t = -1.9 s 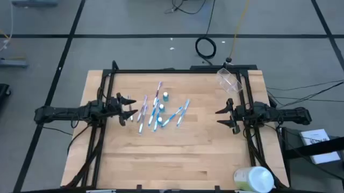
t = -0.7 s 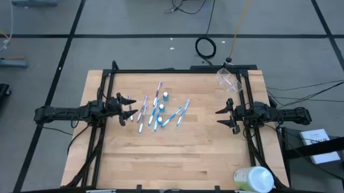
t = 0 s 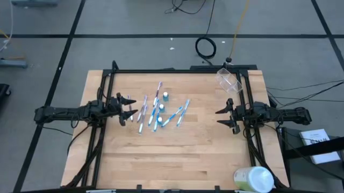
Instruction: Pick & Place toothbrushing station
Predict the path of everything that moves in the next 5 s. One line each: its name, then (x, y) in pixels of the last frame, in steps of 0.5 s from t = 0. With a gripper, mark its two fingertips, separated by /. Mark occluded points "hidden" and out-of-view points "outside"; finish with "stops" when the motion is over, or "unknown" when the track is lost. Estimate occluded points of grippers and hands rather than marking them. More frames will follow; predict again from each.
robot's left gripper: (137, 102)/(138, 110) (137, 102)/(138, 110) (137, 102)/(138, 110) (137, 102)/(138, 110) (137, 102)/(138, 110) (137, 102)/(138, 110) (137, 102)/(138, 110) (136, 100)/(138, 108) (134, 92)/(139, 96) (144, 82)/(151, 87) (149, 83)/(155, 88)

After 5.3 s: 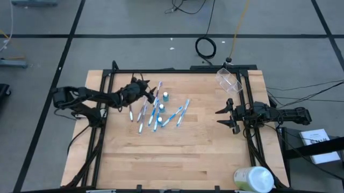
robot's left gripper: (151, 81)/(157, 87) (154, 83)/(159, 90) (157, 89)/(161, 96) (159, 92)/(161, 100) (160, 92)/(163, 100) (161, 93)/(163, 101) (164, 93)/(166, 101) (164, 93)/(166, 101) (163, 93)/(166, 100) (164, 94)/(166, 101) (167, 94)/(169, 102)

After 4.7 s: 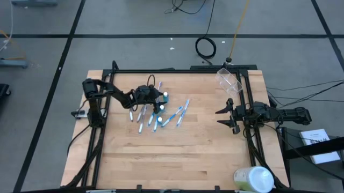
small blue mouthwash bottle: (166, 97) (166, 97) (166, 97) (166, 97) (166, 96) (172, 98) (180, 102) (182, 107) (185, 111) (187, 113) (188, 115)
small blue mouthwash bottle: (162, 109) (166, 110) (171, 111) stops
robot's left gripper: (165, 95)/(167, 103) (167, 94)/(169, 102) (167, 94)/(169, 101) (167, 95)/(169, 100) (167, 96)/(168, 99) (171, 95)/(172, 98) (183, 101)/(183, 105) (182, 105)/(181, 108) (188, 113)/(187, 117) (190, 118)/(189, 121) (190, 118)/(189, 121)
robot's right gripper: (217, 121)/(216, 114) (217, 121)/(216, 114) (217, 121)/(216, 114) (217, 121)/(216, 114) (217, 121)/(216, 114) (217, 121)/(216, 114) (219, 119)/(217, 112) (218, 105)/(218, 99) (195, 108)/(197, 101) (189, 119)/(190, 112) (189, 120)/(190, 114)

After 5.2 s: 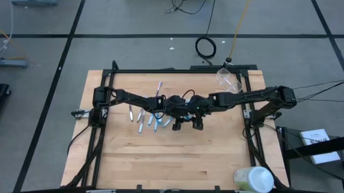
small blue mouthwash bottle: (189, 116) (189, 116) (189, 116) (190, 116) (196, 110) (213, 86) (227, 71) (228, 74) (227, 75) (227, 78) (226, 82)
robot's left gripper: (190, 118)/(190, 121) (190, 118)/(190, 121) (190, 118)/(190, 121) (192, 114)/(190, 123) (184, 106)/(182, 118) (178, 97)/(177, 108) stops
robot's right gripper: (189, 119)/(190, 113) (190, 118)/(190, 115) (190, 118)/(190, 115) (190, 118)/(191, 115) (197, 112)/(198, 109) (215, 86)/(217, 84) (229, 73)/(232, 72) (229, 75)/(232, 74) (228, 74)/(231, 73) (230, 77)/(233, 76) (226, 79)/(229, 79)

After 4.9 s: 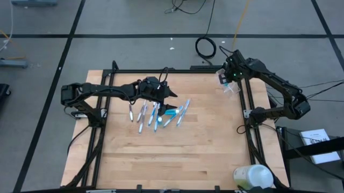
small blue mouthwash bottle: (226, 82) (226, 84) (226, 87) (225, 89) stops
robot's left gripper: (177, 96)/(177, 107) (177, 97)/(177, 107) (178, 96)/(177, 107) (178, 96)/(177, 107) (178, 96)/(177, 107) (178, 96)/(177, 107) (178, 96)/(177, 107) (178, 96)/(177, 107) (177, 96)/(177, 107) (174, 102)/(174, 112) (169, 104)/(169, 115)
robot's right gripper: (227, 79)/(230, 79) (226, 81)/(229, 80) (227, 84)/(230, 84) (225, 87)/(227, 87) (223, 87)/(226, 87) (223, 87)/(226, 87) (223, 86)/(228, 85) (223, 85)/(229, 84) (220, 86)/(223, 84) (209, 106)/(208, 100) (207, 113)/(205, 106)

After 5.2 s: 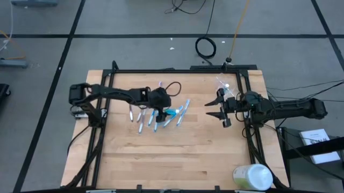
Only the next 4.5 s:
small blue mouthwash bottle: (171, 112) (171, 112) (171, 112) (175, 107) (182, 109) (186, 107) (187, 103) (187, 103) (191, 96) (195, 88)
small blue mouthwash bottle: (160, 121) (161, 128) (162, 136) stops
robot's left gripper: (169, 105)/(170, 115) (169, 107)/(169, 116) (169, 109)/(169, 117) (170, 103)/(171, 108) (183, 110)/(181, 115) (187, 106)/(185, 110) (187, 103)/(186, 108) (186, 103)/(185, 108) (186, 103)/(185, 108) (186, 96)/(186, 104)
robot's right gripper: (207, 113)/(206, 106) (206, 113)/(205, 106) (206, 113)/(205, 106) (206, 112)/(205, 105) (202, 104)/(202, 98) (194, 107)/(195, 98) (190, 106)/(191, 98) (190, 105)/(190, 100) (190, 104)/(190, 100) (192, 95)/(192, 92)

